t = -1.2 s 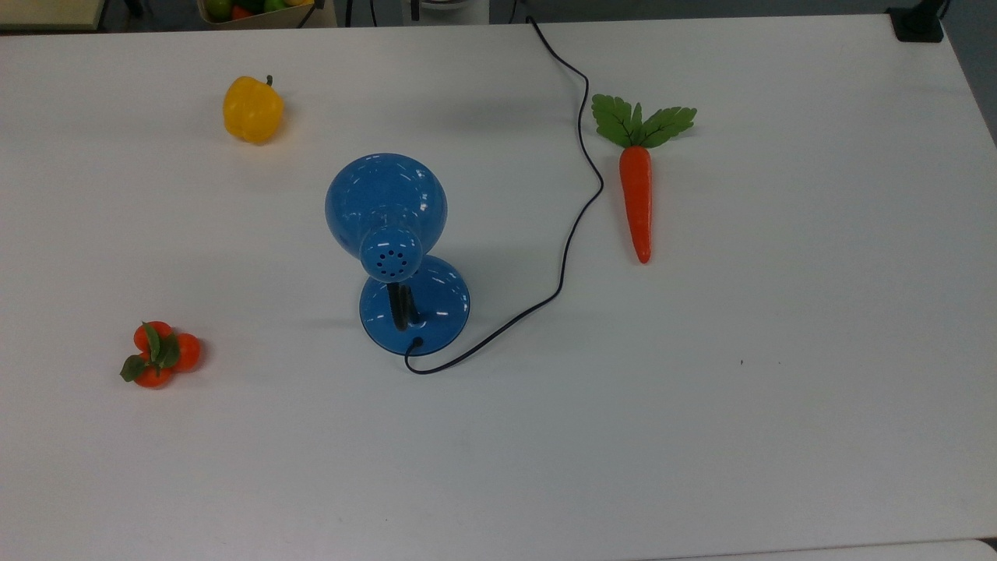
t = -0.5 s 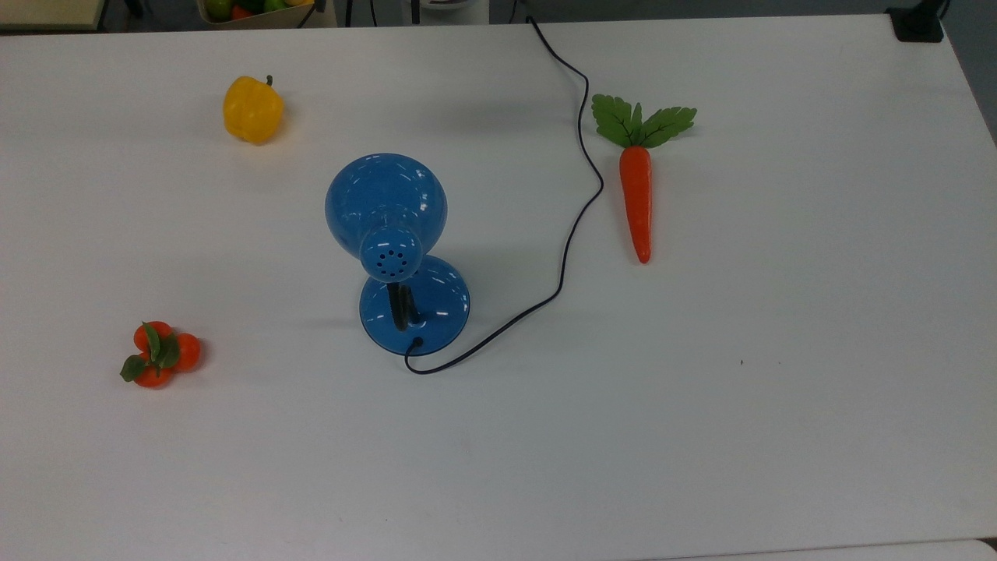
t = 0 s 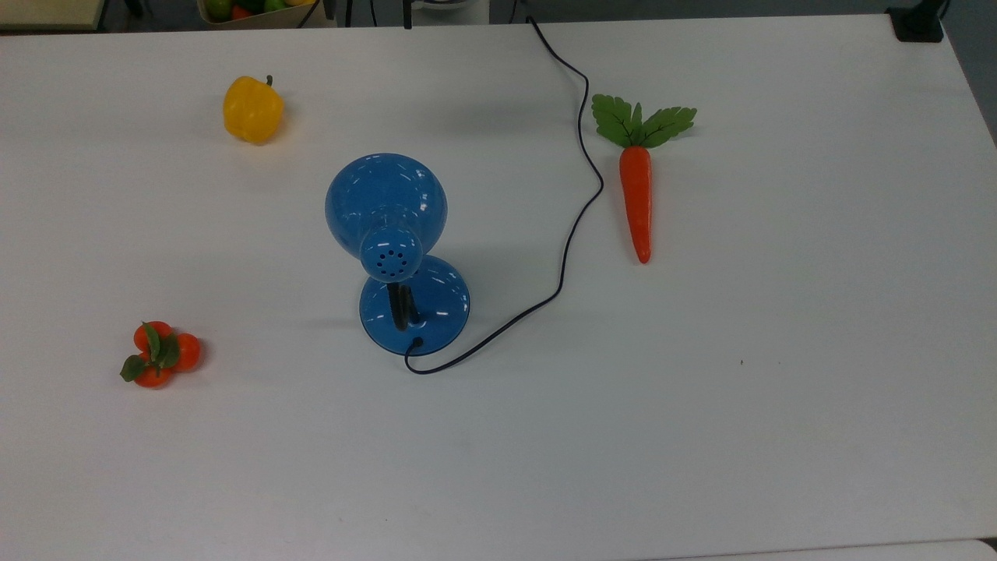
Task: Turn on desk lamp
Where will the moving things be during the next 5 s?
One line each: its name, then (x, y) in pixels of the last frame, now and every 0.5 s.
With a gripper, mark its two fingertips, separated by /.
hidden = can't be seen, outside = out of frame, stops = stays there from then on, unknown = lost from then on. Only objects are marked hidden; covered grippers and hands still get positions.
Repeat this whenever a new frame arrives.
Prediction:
robot gripper: (330, 17)/(408, 26) (359, 29)/(381, 31) (370, 49)/(378, 49) (382, 98)/(389, 98) (381, 160)/(389, 160) (378, 212)/(386, 212) (388, 235)/(395, 235) (399, 247)/(406, 247) (404, 256)/(411, 256) (405, 263)/(413, 263) (406, 268)/(414, 268)

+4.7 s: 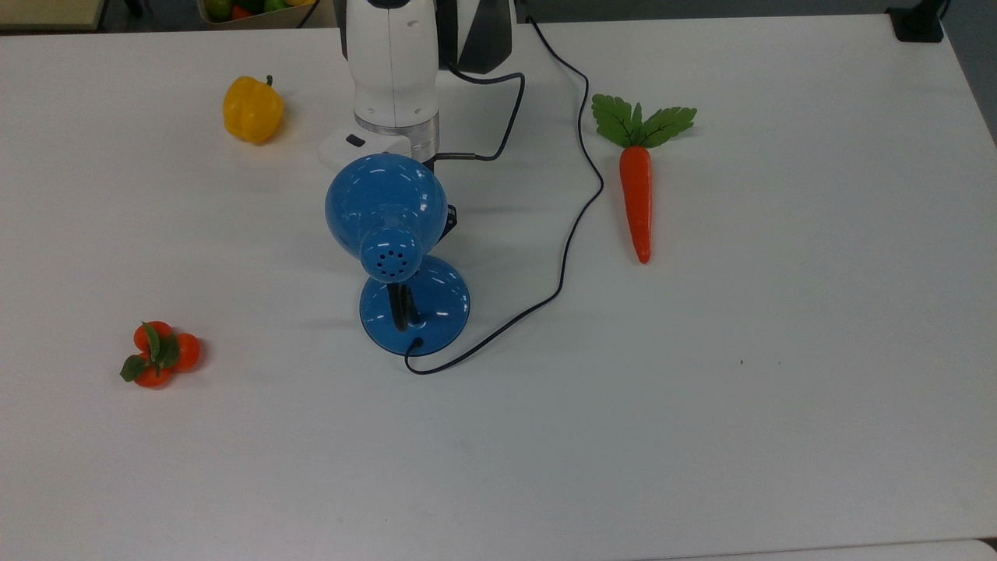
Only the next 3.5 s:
robot gripper: (405, 265)/(413, 265) (407, 270)/(414, 270) (408, 273)/(416, 273) (407, 266)/(415, 266) (397, 201)/(404, 201) (377, 102)/(383, 102) (364, 39)/(372, 39) (361, 2)/(369, 2)

